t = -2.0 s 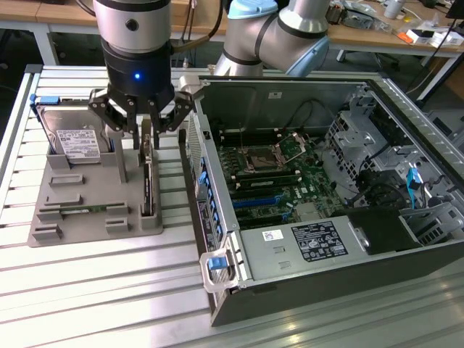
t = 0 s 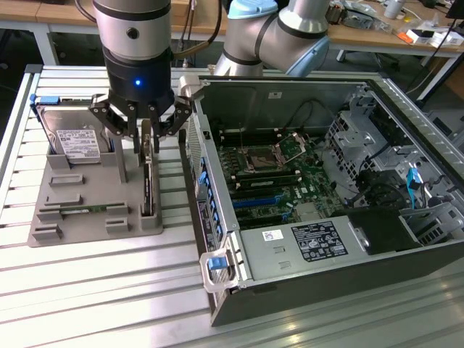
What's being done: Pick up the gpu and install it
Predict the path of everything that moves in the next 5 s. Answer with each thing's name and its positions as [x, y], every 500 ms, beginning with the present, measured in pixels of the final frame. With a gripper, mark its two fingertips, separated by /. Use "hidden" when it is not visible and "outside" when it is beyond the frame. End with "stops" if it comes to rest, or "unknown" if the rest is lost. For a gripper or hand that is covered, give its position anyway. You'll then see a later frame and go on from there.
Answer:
gripper: [157, 151]/[140, 151] [157, 152]/[140, 152] [157, 153]/[140, 154] [157, 154]/[140, 155] [157, 155]/[140, 156] [157, 156]/[140, 157] [157, 158]/[140, 158] [157, 159]/[140, 160] stops

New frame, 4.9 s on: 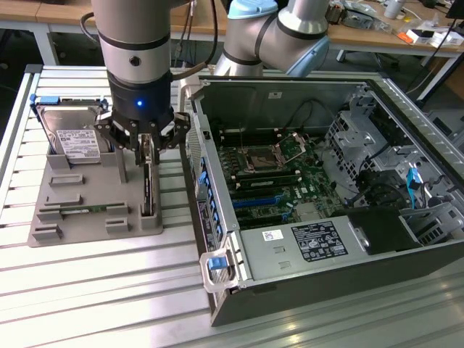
gripper: [157, 162]/[141, 163] [157, 164]/[141, 164] [157, 164]/[141, 165] [157, 165]/[141, 166] [157, 167]/[141, 167] [157, 168]/[141, 168] [157, 169]/[142, 170] [158, 170]/[142, 171] stops

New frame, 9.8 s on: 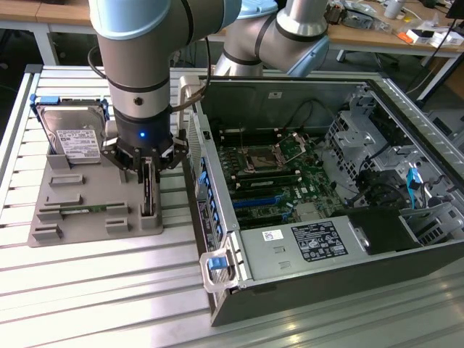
slim black graphics card: [148, 183] [148, 183] [148, 183] [148, 183] [148, 183] [148, 181] [148, 179] [147, 175] [147, 171] [146, 167] [146, 163]
gripper: [158, 181]/[143, 181] [158, 177]/[143, 178] [157, 177]/[143, 178] [155, 177]/[145, 178] [155, 176]/[145, 176] [155, 173]/[145, 173] [155, 170]/[145, 170] [155, 166]/[144, 166] [154, 162]/[144, 163] [154, 157]/[143, 158] [154, 152]/[143, 152]

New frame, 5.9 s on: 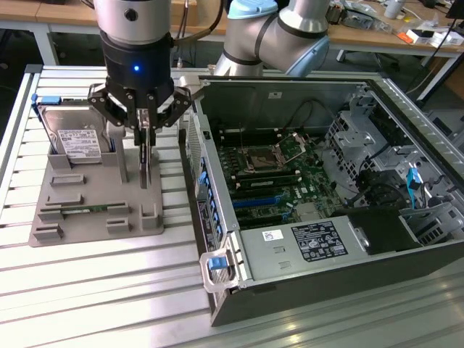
slim black graphics card: [145, 154] [144, 151] [144, 145] [144, 140] [143, 134] [142, 128] [142, 122] [141, 116] [141, 108] [140, 100] [139, 94]
gripper: [153, 143]/[142, 143] [153, 139]/[142, 139] [153, 134]/[141, 134] [152, 127]/[140, 127] [152, 120]/[140, 120] [152, 113]/[139, 113] [151, 107]/[139, 107] [151, 100]/[138, 100] [151, 93]/[137, 92] [150, 84]/[136, 84] [150, 75]/[136, 75]

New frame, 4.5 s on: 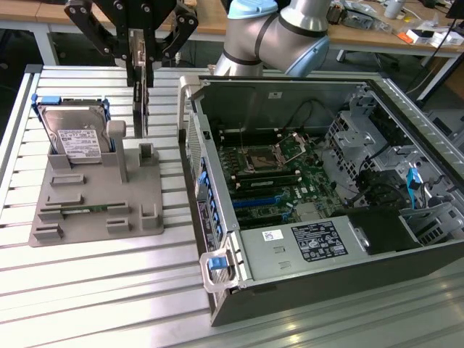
slim black graphics card: [140, 100] [139, 94] [139, 87] [138, 81] [138, 74] [137, 67] [136, 58] [136, 49] [135, 40] [134, 31] [133, 22]
gripper: [150, 84]/[136, 84] [150, 75]/[136, 75] [149, 68]/[135, 68] [149, 62]/[134, 61] [149, 55]/[134, 55] [148, 47]/[133, 47] [148, 42]/[132, 41] [147, 32]/[131, 31] [147, 23]/[131, 22] [146, 12]/[129, 11] [146, 0]/outside

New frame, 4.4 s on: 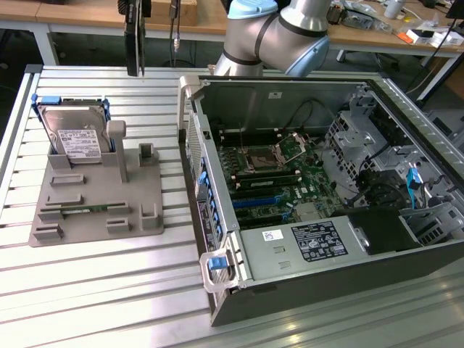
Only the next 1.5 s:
slim black graphics card: [134, 33] [133, 24] [132, 14] [131, 4]
gripper: [146, 13]/[130, 12] [146, 2]/[129, 1] outside outside

